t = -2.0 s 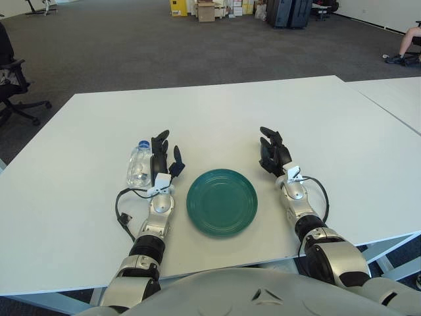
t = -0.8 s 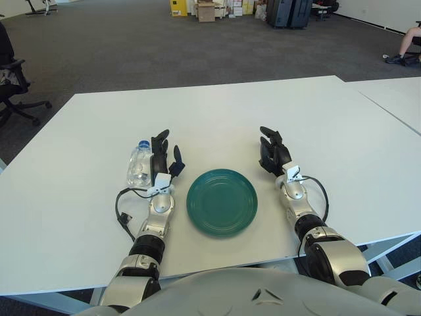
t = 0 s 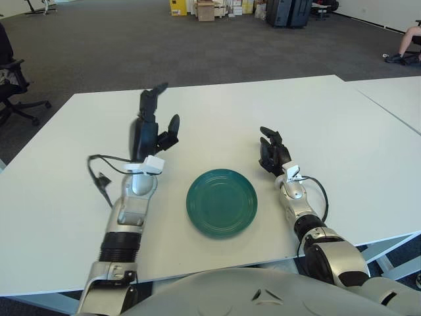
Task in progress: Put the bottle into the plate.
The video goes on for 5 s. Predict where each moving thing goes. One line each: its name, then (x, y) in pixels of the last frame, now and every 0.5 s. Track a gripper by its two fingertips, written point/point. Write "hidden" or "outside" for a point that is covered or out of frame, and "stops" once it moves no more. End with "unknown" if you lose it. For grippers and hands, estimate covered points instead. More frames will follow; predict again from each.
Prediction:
clear plastic bottle with blue cap: hidden hidden (140, 165) (140, 165) (140, 165) (140, 165) (140, 165) (141, 164) (146, 157) (154, 155) (157, 153)
left gripper: (177, 115)/(167, 84) (162, 108)/(137, 68) (144, 106)/(106, 61) (134, 122)/(103, 88) (133, 140)/(116, 117) (136, 150)/(122, 129) (138, 158)/(126, 136) (140, 165)/(130, 143) (139, 164)/(126, 140) (144, 165)/(132, 145) (146, 164)/(134, 144)
right gripper: (261, 138)/(261, 128) (258, 138)/(258, 128) (256, 138)/(257, 128) (255, 138)/(256, 128) (254, 138)/(255, 127) (254, 137)/(254, 127) stops

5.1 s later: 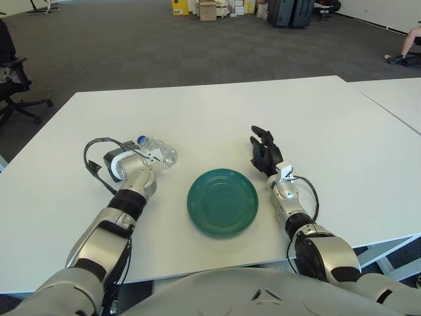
left gripper: (146, 163)/(135, 144) (144, 163)/(132, 142) (145, 144)/(126, 126) (141, 140)/(128, 113) (136, 140)/(133, 100) (123, 148)/(141, 107) (105, 158)/(145, 126) (104, 156)/(149, 129) (124, 149)/(162, 119) (144, 139)/(173, 99) (157, 151)/(180, 107)

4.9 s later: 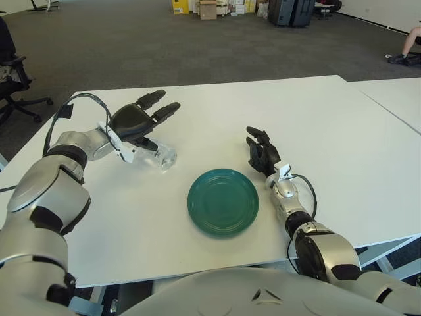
left gripper: (157, 149)/(180, 105) (155, 159)/(180, 116) (147, 169)/(178, 129) (139, 168)/(173, 130) (135, 167)/(170, 129) (137, 163)/(171, 125) (147, 161)/(178, 124) (149, 162)/(180, 124) (151, 166)/(182, 130) (147, 170)/(180, 135) (146, 171)/(179, 137)

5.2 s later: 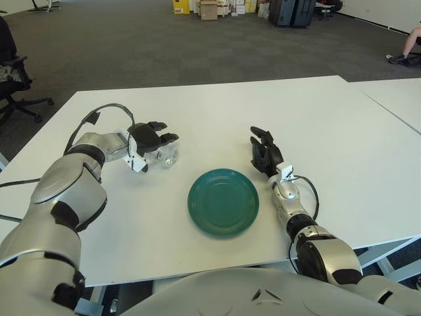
clear plastic bottle with blue cap: (159, 151) (159, 151) (159, 151) (160, 151) (160, 152) (160, 152) (160, 152) (160, 151) (160, 149) (162, 145) (166, 138)
left gripper: (146, 171)/(178, 138) (145, 171)/(178, 137) (148, 170)/(178, 136) (151, 166)/(175, 138) (154, 163)/(175, 139) (155, 162)/(174, 141) (156, 162)/(173, 144) (156, 161)/(172, 145) (155, 159)/(172, 144) (156, 153)/(175, 140) (158, 145)/(179, 133)

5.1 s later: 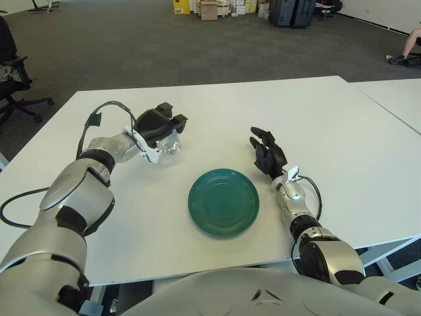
clear plastic bottle with blue cap: (166, 136) (165, 131) (175, 124) (187, 129) (200, 134) (207, 148) (211, 166) (211, 173) (209, 175) stops
left gripper: (159, 144)/(180, 132) (155, 138)/(178, 127) (162, 131)/(190, 119) (175, 135)/(204, 127) (189, 140)/(218, 134) (197, 151)/(227, 149) (201, 165)/(232, 166) (202, 171)/(232, 175) (201, 172)/(232, 178) (201, 170)/(231, 176) (199, 172)/(228, 177)

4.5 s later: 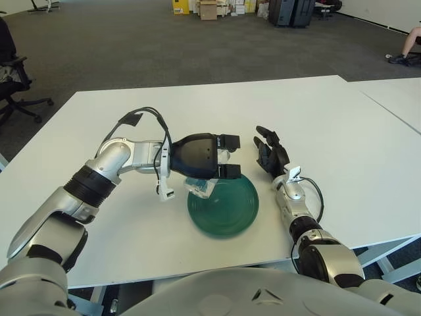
clear plastic bottle with blue cap: (207, 172) (206, 174) (206, 175) (208, 176) (210, 178) (213, 181) stops
left gripper: (201, 170)/(231, 176) (199, 172)/(228, 177) (198, 173)/(227, 177) (200, 174)/(229, 178) (202, 176)/(230, 179) (203, 180)/(233, 182) stops

